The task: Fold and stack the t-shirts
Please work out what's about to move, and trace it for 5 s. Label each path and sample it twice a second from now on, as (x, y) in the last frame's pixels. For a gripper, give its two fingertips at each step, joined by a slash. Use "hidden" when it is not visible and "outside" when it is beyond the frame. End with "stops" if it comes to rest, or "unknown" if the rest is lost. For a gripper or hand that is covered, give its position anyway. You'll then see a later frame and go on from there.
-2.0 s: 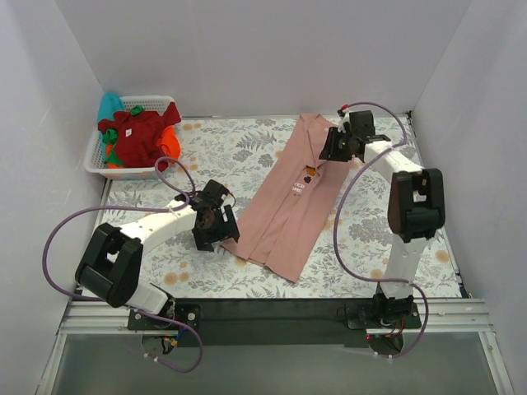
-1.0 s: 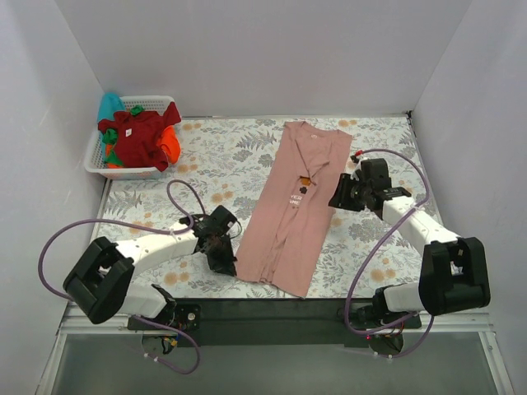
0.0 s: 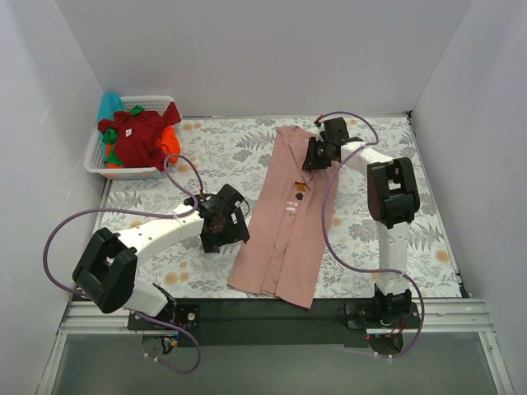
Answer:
pink t-shirt: (291, 216) (291, 205) (291, 195) (291, 195) (291, 195) (291, 195) (291, 195) (289, 201) (288, 202) (289, 189) (290, 179)
robot's left gripper: (219, 250)/(244, 241) (221, 246)/(245, 237) (222, 256)/(247, 248) (222, 265)/(247, 257) (222, 268)/(246, 262) (225, 269)/(246, 264) (235, 266)/(241, 265) (233, 279)/(235, 278) (246, 238)/(248, 237) (249, 205)/(251, 204) (250, 187)/(251, 186)
robot's right gripper: (303, 168)/(307, 168) (295, 150)/(301, 149) (315, 179)/(329, 179) (322, 261)/(334, 263) (314, 271)/(321, 272) (318, 272)/(318, 272) (318, 272)/(318, 272) (319, 284)/(319, 284) (323, 240)/(323, 240) (327, 200)/(327, 200) (328, 189)/(328, 189)

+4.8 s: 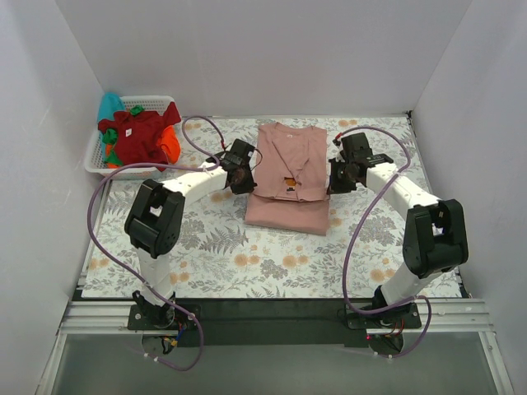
pink t-shirt: (290, 179) (290, 177) (290, 177) (290, 176) (290, 176) (289, 177) (285, 181) (280, 188) (275, 196) stops
robot's left gripper: (249, 191)/(251, 190) (251, 181)/(253, 180) (250, 181)/(251, 181) (243, 182)/(258, 176) (257, 195)/(267, 192) (259, 212)/(262, 211) (257, 219)/(259, 219) (243, 240)/(247, 238) (236, 241)/(240, 239) (238, 246)/(241, 245) (238, 248)/(241, 247)
robot's right gripper: (329, 192)/(329, 192) (327, 185)/(327, 185) (329, 182)/(329, 182) (325, 183)/(328, 183) (296, 189)/(298, 188) (294, 199)/(295, 199) (303, 165)/(303, 165) (272, 186)/(273, 185) (255, 220)/(256, 219) (252, 210)/(253, 210) (259, 176)/(260, 176)

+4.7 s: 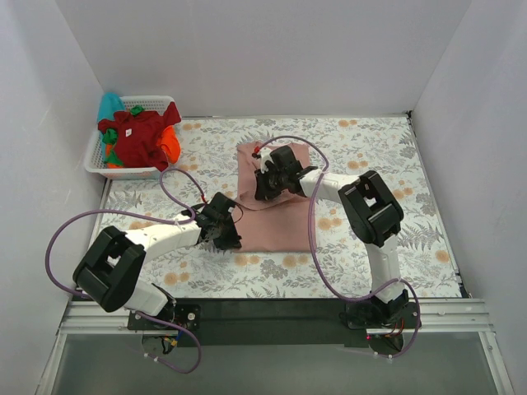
robot's left gripper: (238, 247)/(241, 246) (235, 249)/(240, 247) (241, 212)/(245, 211) (243, 200)/(246, 198) (234, 214)/(241, 210) (234, 246)/(237, 244) (231, 248)/(233, 246) (230, 249)/(233, 247) (216, 243)/(237, 230) (219, 248)/(242, 241) (224, 251)/(242, 247)
robot's right gripper: (256, 197)/(256, 197) (266, 171)/(267, 170) (300, 191)/(301, 191) (310, 193)/(310, 193) (290, 208)/(290, 208) (284, 246)/(284, 246) (293, 240)/(293, 240) (307, 247)/(307, 247) (310, 232)/(315, 231) (312, 254)/(329, 252) (314, 255)/(331, 253)

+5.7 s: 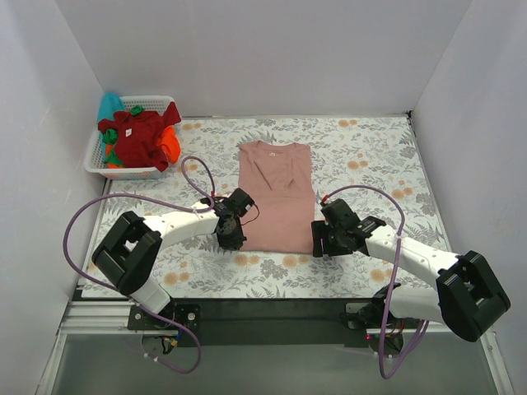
pink t-shirt: (274, 197) (274, 199) (273, 201) (271, 202) (269, 204) (275, 230) (277, 222) (278, 212) (277, 206) stops
robot's left gripper: (235, 249)/(238, 249) (235, 252)/(237, 251) (235, 254)/(237, 253) (235, 255)/(237, 255) (234, 258)/(236, 258) (239, 288)/(241, 288) (249, 253)/(252, 253) (240, 227)/(243, 227) (238, 212)/(240, 211) (232, 204)/(233, 203) (230, 203)/(232, 202)
robot's right gripper: (314, 254)/(332, 252) (312, 251)/(326, 250) (308, 254)/(319, 253) (306, 253)/(317, 251) (308, 252)/(308, 252) (322, 285)/(322, 285) (318, 231)/(318, 231) (316, 198)/(316, 198) (307, 174)/(307, 174) (297, 167)/(297, 167) (292, 167)/(292, 167)

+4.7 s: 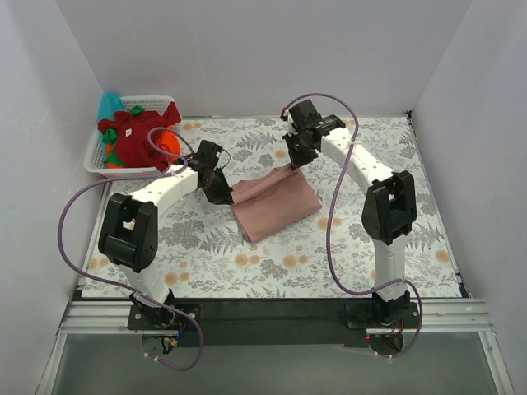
robot's left gripper: (230, 203)/(232, 202) (230, 202)/(232, 201) (231, 195)/(233, 194) (229, 193)/(238, 189) (225, 186)/(239, 180) (241, 183)/(246, 181) (240, 178)/(251, 172) (244, 197)/(250, 192) (233, 225)/(237, 221) (222, 220)/(234, 211) (228, 205)/(239, 197)
robot's right gripper: (294, 167)/(294, 167) (293, 168)/(293, 168) (297, 170)/(297, 170) (303, 175)/(305, 175) (300, 167)/(306, 167) (292, 171)/(296, 172) (307, 165)/(310, 167) (293, 187)/(295, 188) (310, 210)/(312, 211) (266, 201)/(269, 202) (270, 195)/(272, 197)

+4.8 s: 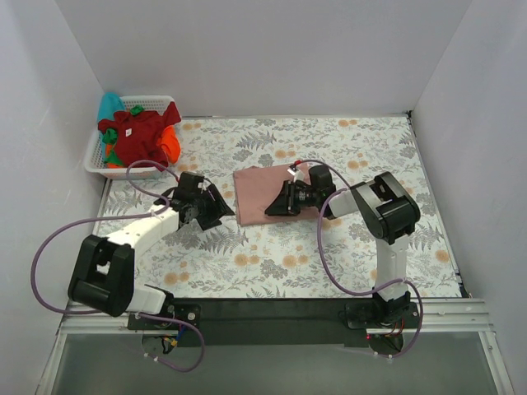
pink t-shirt: (275, 193) (275, 193) (275, 193) (275, 194) (273, 193) (273, 191) (273, 190) (275, 189) (289, 180) (331, 150) (357, 140)
robot's left gripper: (221, 222)/(234, 213) (241, 172)/(246, 168) (240, 172)/(246, 166) (245, 185)/(267, 184) (283, 217)/(295, 226) (291, 211)/(294, 214) (291, 211)/(293, 212) (294, 210)/(295, 211) (279, 200)/(299, 212) (203, 203)/(227, 199) (199, 207)/(223, 203)
robot's right gripper: (265, 211)/(268, 212) (293, 149)/(294, 151) (299, 161)/(301, 163) (319, 159)/(327, 163) (331, 204)/(347, 211) (324, 212)/(337, 220) (316, 207)/(326, 220) (298, 193)/(306, 205) (303, 192)/(303, 192) (354, 154)/(354, 154) (385, 146)/(385, 146)

